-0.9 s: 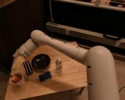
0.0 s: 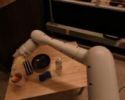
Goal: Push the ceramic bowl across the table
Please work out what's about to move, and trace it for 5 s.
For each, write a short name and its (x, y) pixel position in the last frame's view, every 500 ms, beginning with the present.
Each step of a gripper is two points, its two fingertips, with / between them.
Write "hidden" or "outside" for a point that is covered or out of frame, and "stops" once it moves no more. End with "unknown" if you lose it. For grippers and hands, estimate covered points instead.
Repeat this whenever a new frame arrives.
robot's right gripper: (14, 58)/(14, 70) (14, 58)/(14, 70) (14, 58)/(14, 70) (15, 54)/(15, 66) (25, 45)/(25, 53) (29, 46)/(29, 48) (31, 55)/(31, 55) (38, 57)/(38, 58) (42, 57)/(42, 58) (45, 60)/(45, 61) (47, 62)/(47, 63)

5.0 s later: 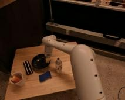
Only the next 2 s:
black ceramic bowl: (41, 62) (44, 62) (52, 63) (60, 66) (64, 68)
small plastic bottle: (59, 66) (59, 66) (64, 69) (70, 73) (74, 76)
robot's right gripper: (47, 62)/(47, 63) (52, 63)/(52, 64) (57, 64)/(57, 64) (68, 68)/(68, 69) (71, 74)/(71, 75)

